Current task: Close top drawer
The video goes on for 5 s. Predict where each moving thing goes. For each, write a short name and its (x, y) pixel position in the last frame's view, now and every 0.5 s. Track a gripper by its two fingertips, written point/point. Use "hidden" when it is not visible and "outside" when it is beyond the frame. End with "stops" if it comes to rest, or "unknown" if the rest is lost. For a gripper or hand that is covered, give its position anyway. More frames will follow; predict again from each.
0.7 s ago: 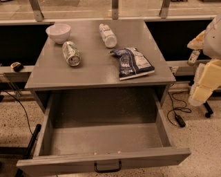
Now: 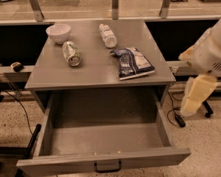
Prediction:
gray top drawer with black handle: (104, 131) (104, 131) (104, 131) (104, 131) (104, 131) (104, 131) (104, 131) (104, 131) (104, 131) (104, 129) (104, 126)
white robot gripper with yellow fingers: (180, 57)/(185, 113) (168, 79)/(175, 134) (163, 86)/(171, 141) (161, 95)/(170, 146) (153, 135)/(158, 162) (146, 167)/(147, 173) (145, 167)/(146, 172) (140, 170)/(141, 174) (136, 168)/(137, 172) (133, 163)/(133, 167) (132, 159)/(131, 164)

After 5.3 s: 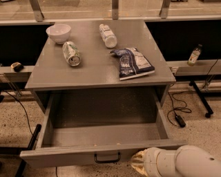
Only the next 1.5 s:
gray top drawer with black handle: (104, 126) (104, 120) (103, 113) (103, 105)
white robot gripper with yellow fingers: (132, 159)/(131, 164) (128, 148)/(128, 151) (125, 133)/(125, 136) (122, 116)/(122, 119)

